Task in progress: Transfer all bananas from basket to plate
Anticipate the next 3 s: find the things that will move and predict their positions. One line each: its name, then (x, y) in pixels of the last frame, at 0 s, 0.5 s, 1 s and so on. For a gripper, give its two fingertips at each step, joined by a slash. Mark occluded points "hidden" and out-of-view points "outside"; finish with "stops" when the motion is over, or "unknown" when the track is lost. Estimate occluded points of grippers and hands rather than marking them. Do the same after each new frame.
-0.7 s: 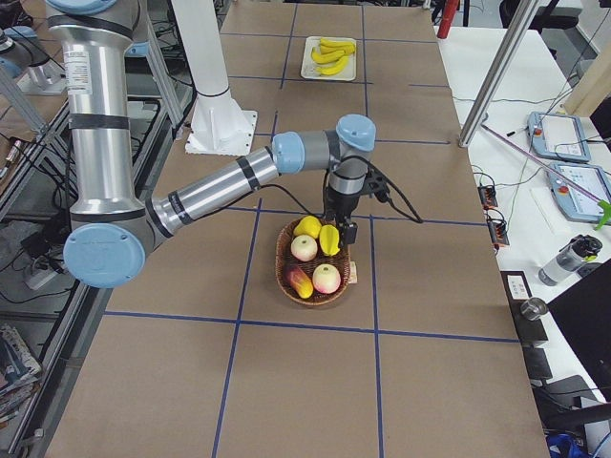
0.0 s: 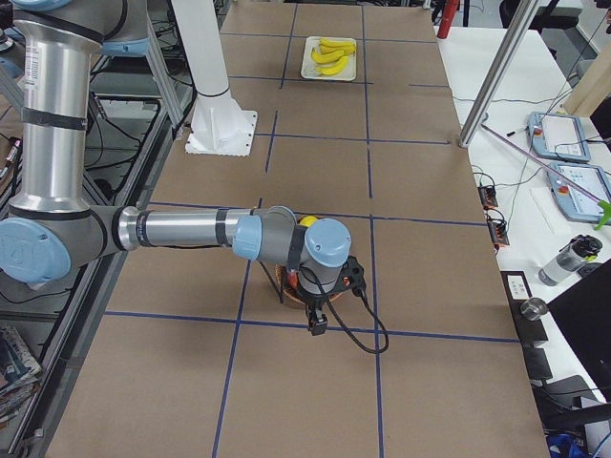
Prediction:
robot's right gripper: (302, 294)/(311, 328) (295, 303)/(297, 337) stops

